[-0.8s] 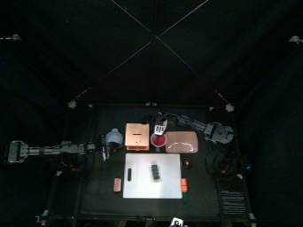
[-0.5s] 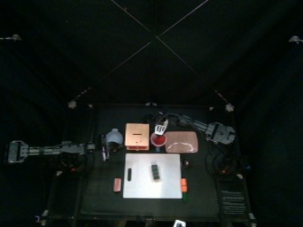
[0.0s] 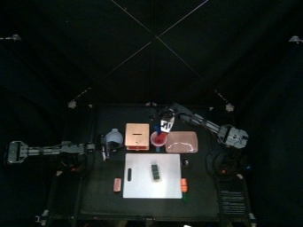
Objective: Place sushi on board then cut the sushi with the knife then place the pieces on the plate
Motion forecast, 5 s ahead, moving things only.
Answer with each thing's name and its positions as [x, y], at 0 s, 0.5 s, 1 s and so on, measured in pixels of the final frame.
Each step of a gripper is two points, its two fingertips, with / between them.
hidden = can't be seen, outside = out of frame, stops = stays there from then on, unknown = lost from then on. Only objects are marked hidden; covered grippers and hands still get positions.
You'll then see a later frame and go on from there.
red plastic knife: [164, 133] [174, 137] [167, 150] [163, 157] [160, 160] [159, 163] [159, 164] stops
robot's left gripper: [122, 145]/[122, 145] [122, 144]/[122, 144] [122, 144]/[122, 144] [123, 149]/[123, 149] [130, 152]/[129, 163] [139, 157]/[138, 168] [145, 162]/[144, 173] [146, 162]/[146, 173] [147, 160]/[147, 170] stops
robot's right gripper: [164, 129]/[164, 128] [173, 135]/[173, 134] [173, 150]/[173, 149] [172, 156]/[172, 155] [169, 162]/[169, 161] [168, 163]/[168, 162] [167, 165]/[167, 164] stops

